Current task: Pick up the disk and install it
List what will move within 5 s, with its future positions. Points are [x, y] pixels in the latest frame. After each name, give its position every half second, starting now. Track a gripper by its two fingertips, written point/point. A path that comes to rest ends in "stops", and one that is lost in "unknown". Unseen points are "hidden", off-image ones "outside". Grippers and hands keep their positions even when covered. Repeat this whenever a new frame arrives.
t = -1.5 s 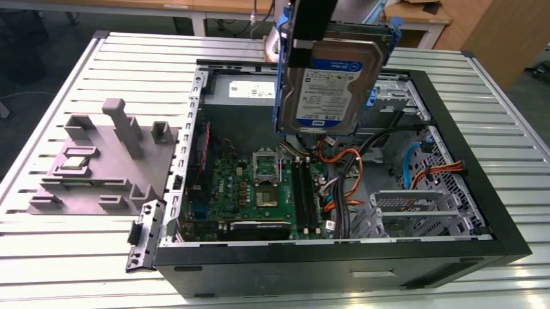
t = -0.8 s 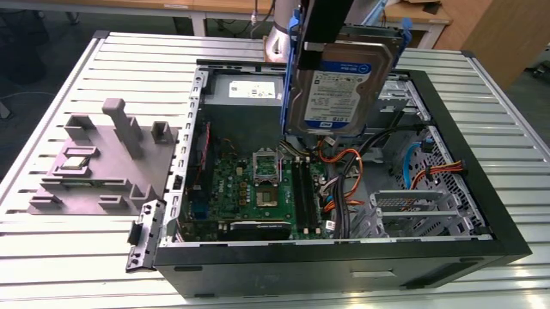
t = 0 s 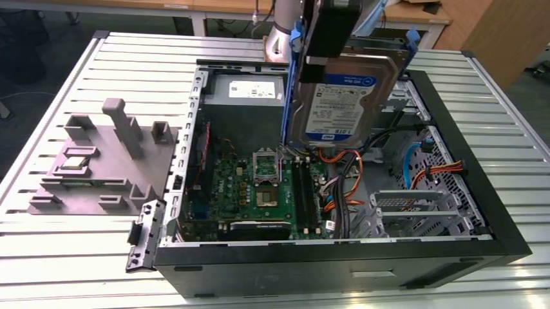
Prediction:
hard disk in blue caddy: [344, 92] [353, 95] [363, 98] [370, 102] [374, 107] [382, 112] [391, 117] [401, 121] [411, 126] [417, 131] [422, 136]
gripper: [308, 65]/[309, 82] [313, 69]/[315, 86] [329, 70]/[331, 87] [336, 71]/[339, 88] [337, 77]/[341, 95] [340, 88]/[344, 106] [346, 94]/[350, 114] [363, 97]/[368, 116] [379, 99]/[386, 118] [388, 104]/[395, 123] [391, 112]/[398, 132]

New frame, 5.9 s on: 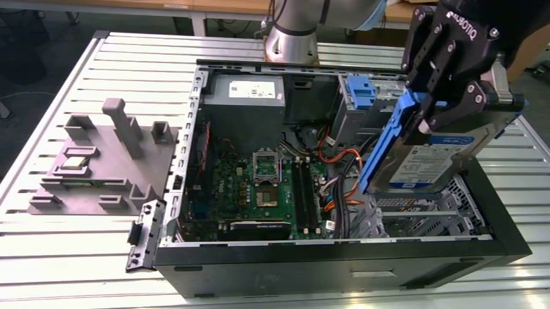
hard disk in blue caddy: [431, 146] [436, 149] [442, 153] [446, 156] [446, 159] [447, 163] [446, 165] [446, 167] [444, 169] [443, 171] [441, 173]
gripper: [404, 121]/[412, 140] [414, 123]/[423, 143] [422, 126]/[431, 146] [424, 131]/[433, 151] [427, 135]/[436, 155] [427, 138]/[436, 158] [425, 140]/[434, 160] [424, 142]/[432, 162] stops

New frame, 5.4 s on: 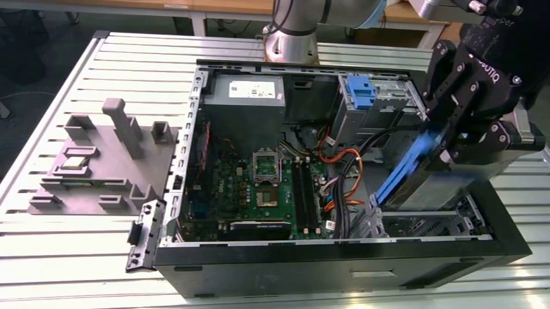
hard disk in blue caddy: [440, 175] [401, 221] stops
gripper: [422, 144]/[431, 165] [418, 146]/[429, 171] [416, 154]/[423, 173] [415, 165]/[417, 171] [413, 173]/[413, 173] [412, 177]/[413, 177] [412, 179]/[412, 179] [412, 180]/[412, 180] [412, 180]/[412, 180] [412, 179]/[412, 180] [416, 180]/[416, 180]

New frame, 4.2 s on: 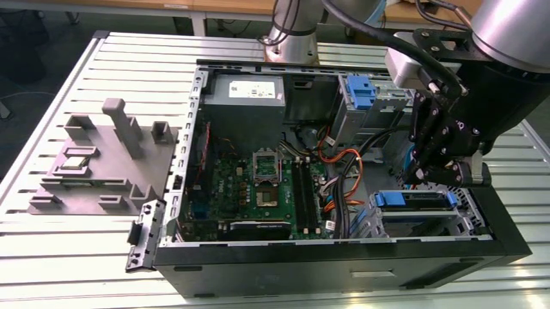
gripper: [412, 180]/[412, 180] [414, 180]/[414, 180] [416, 180]/[416, 180] [418, 178]/[418, 178] [421, 175]/[421, 175] [421, 175]/[421, 175] [425, 175]/[425, 175] [428, 175]/[428, 175] stops

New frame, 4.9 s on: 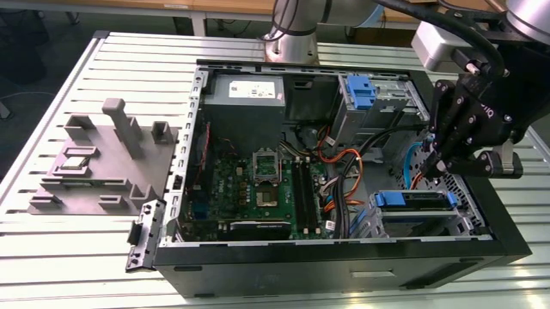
gripper: [431, 172]/[431, 172] [432, 172]/[432, 172] [436, 172]/[436, 172] [440, 172]/[440, 172] [446, 171]/[446, 171] [451, 171]/[451, 171] [451, 172]/[451, 172] [451, 173]/[451, 173] stops

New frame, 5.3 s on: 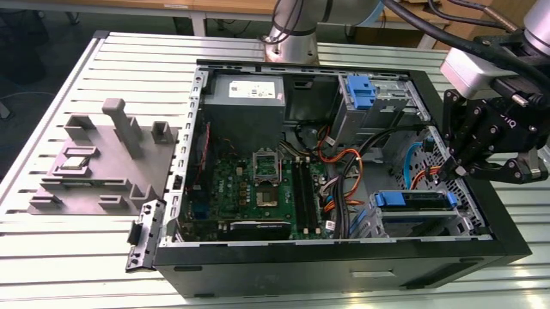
gripper: [448, 175]/[448, 176] [449, 175]/[449, 175] [451, 175]/[451, 175] [451, 176]/[451, 176] [452, 173]/[452, 173] [453, 168]/[453, 168] [456, 164]/[456, 164] [457, 162]/[457, 163] stops

